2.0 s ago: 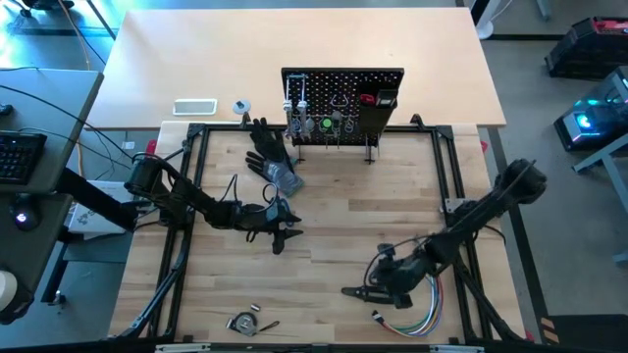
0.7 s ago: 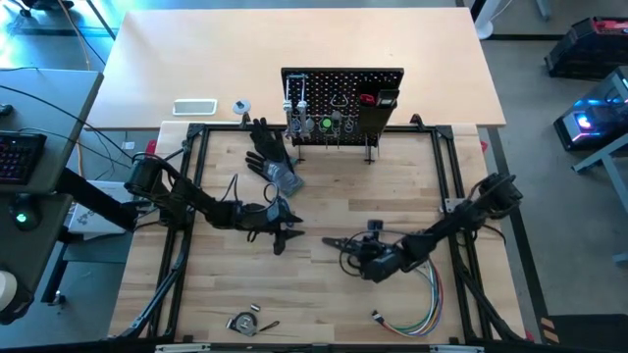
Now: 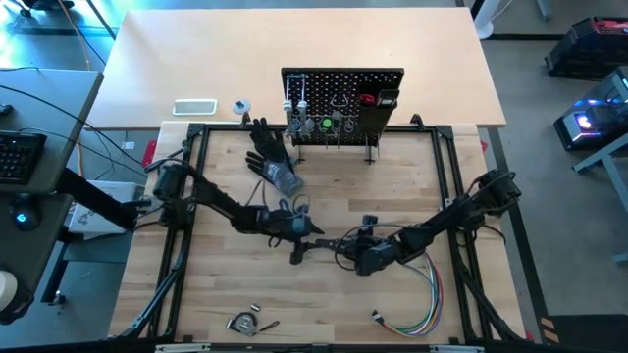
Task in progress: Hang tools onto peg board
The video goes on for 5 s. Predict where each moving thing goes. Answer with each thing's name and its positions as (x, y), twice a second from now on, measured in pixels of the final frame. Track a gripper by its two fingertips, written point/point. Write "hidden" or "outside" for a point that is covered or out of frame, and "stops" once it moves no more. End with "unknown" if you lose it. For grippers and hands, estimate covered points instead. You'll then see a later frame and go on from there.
black pliers: (341, 246) (341, 248) (341, 248) (342, 249) (344, 250) (346, 250) (345, 251) (337, 259) stops
robot's left gripper: (324, 234)/(323, 246) (329, 237)/(327, 249) (324, 235)/(323, 245) (324, 238)/(323, 246) (324, 237)/(323, 245) (325, 237)/(323, 245) (325, 235)/(324, 244) (325, 231)/(325, 240) (326, 230)/(326, 239) (326, 219)/(326, 228) (324, 253)/(320, 263)
robot's right gripper: (345, 245)/(346, 238) (343, 248)/(345, 239) (351, 251)/(353, 241) (354, 254)/(355, 245) (369, 254)/(372, 246) (371, 252)/(375, 247) (357, 256)/(361, 250) (344, 263)/(346, 259) stops

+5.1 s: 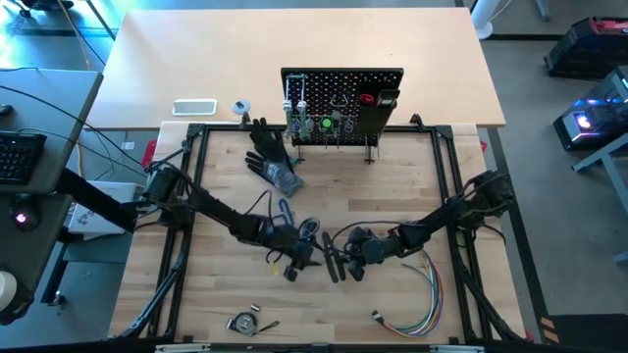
black pliers: (333, 257) (335, 260) (338, 264) (341, 259) (347, 253) stops
robot's left gripper: (327, 253)/(322, 263) (333, 257)/(327, 269) (340, 258)/(335, 269) (344, 247)/(340, 259) (345, 247)/(342, 259) (346, 247)/(342, 259) (347, 245)/(343, 257) (341, 253)/(335, 265) (344, 251)/(339, 263) stops
robot's right gripper: (344, 261)/(345, 260) (344, 266)/(346, 262) (345, 270)/(347, 266) (341, 274)/(344, 270) (343, 269)/(345, 265) (366, 260)/(370, 256) (363, 263)/(366, 259) (361, 263)/(364, 258) (360, 261)/(363, 257) (357, 262)/(360, 258) (350, 263)/(353, 259)

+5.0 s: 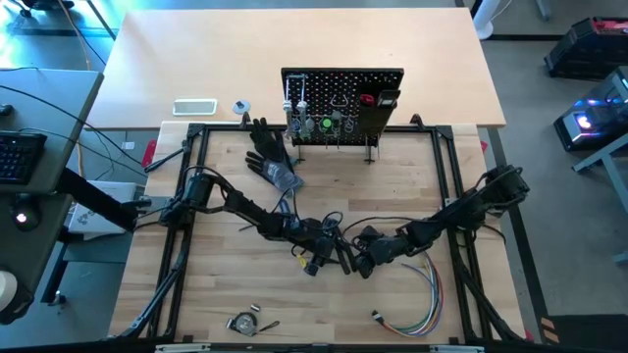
black pliers: (344, 250) (343, 251) (343, 251) (344, 250) (344, 249) (346, 244) (348, 236) (353, 227) (365, 202) (375, 187) (383, 181)
robot's left gripper: (344, 248)/(339, 259) (344, 246)/(340, 258) (345, 244)/(341, 256) (347, 243)/(343, 255) (347, 243)/(343, 256) (348, 241)/(346, 253) (345, 232)/(343, 243) (339, 213)/(339, 224) (337, 211)/(337, 225) (326, 213)/(326, 226) (321, 214)/(321, 227)
robot's right gripper: (350, 263)/(353, 259) (347, 263)/(350, 259) (348, 262)/(351, 258) (346, 263)/(349, 259) (345, 262)/(347, 258) (345, 264)/(346, 263) (348, 254)/(349, 253) (356, 241)/(357, 240) (363, 216)/(363, 215) (381, 186)/(381, 185) (394, 170)/(395, 169)

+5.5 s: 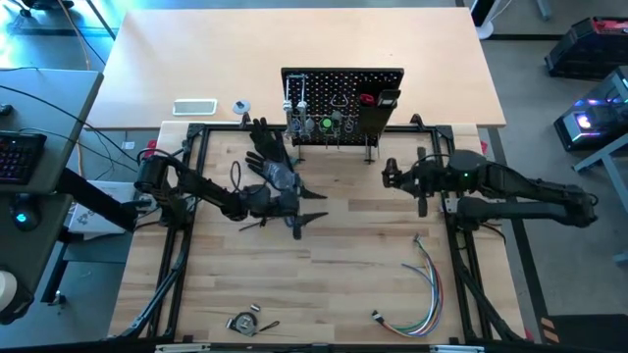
black pliers: (391, 175) (389, 180) (388, 186) (388, 186) (392, 177) (395, 170) (397, 168) (399, 167) (405, 150) (416, 148) (407, 154)
robot's right gripper: (388, 182)/(388, 181) (382, 197)/(382, 195) (383, 194)/(383, 192) (385, 185)/(385, 183) (394, 165)/(395, 163) (383, 176)/(383, 175) (380, 172)/(380, 170) (394, 171)/(394, 170) (396, 153)/(396, 151) (411, 156)/(412, 154) (395, 172)/(396, 171)

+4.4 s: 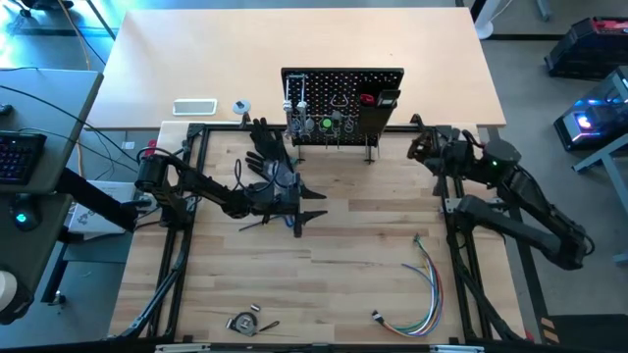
black pliers: (418, 147) (409, 153) (399, 159) (390, 165) (378, 163) (377, 160) (378, 161) (378, 156) (378, 152) stops
robot's right gripper: (411, 153)/(412, 152) (398, 168)/(398, 167) (390, 177)/(390, 176) (385, 173)/(385, 172) (375, 173)/(375, 172) (374, 171)/(374, 170) (376, 174)/(376, 173) (376, 171)/(376, 170) (376, 164)/(376, 163) (377, 161)/(377, 160) (378, 163)/(380, 157)

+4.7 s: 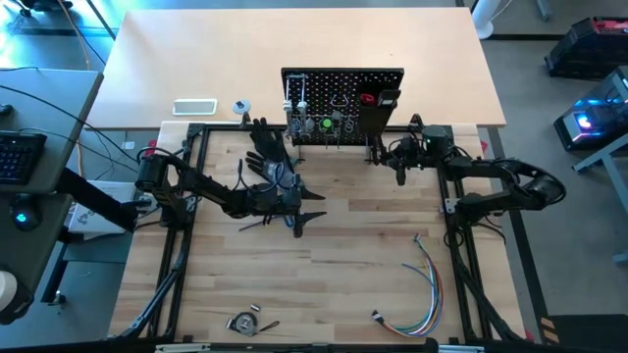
blue T-handle hex key: (270, 219) (270, 219) (270, 219) (270, 219) (270, 219) (270, 219) (270, 219) (271, 220) (274, 226) (277, 231) (277, 231)
robot's left gripper: (325, 199)/(326, 212) (325, 201)/(326, 214) (318, 209)/(318, 222) (293, 203)/(293, 216) (277, 210)/(279, 222) (275, 215)/(277, 227) (277, 214)/(279, 226) (280, 219)/(281, 224) (285, 230)/(285, 230) (286, 228)/(286, 235) (286, 227)/(286, 236)
robot's right gripper: (377, 160)/(378, 157) (378, 164)/(380, 157) (377, 167)/(379, 161) (384, 175)/(385, 168) (383, 190)/(381, 182) (376, 214)/(375, 205) (370, 224)/(368, 214) (358, 236)/(355, 226) (339, 243)/(338, 232) (315, 247)/(314, 236) (313, 237)/(313, 226)

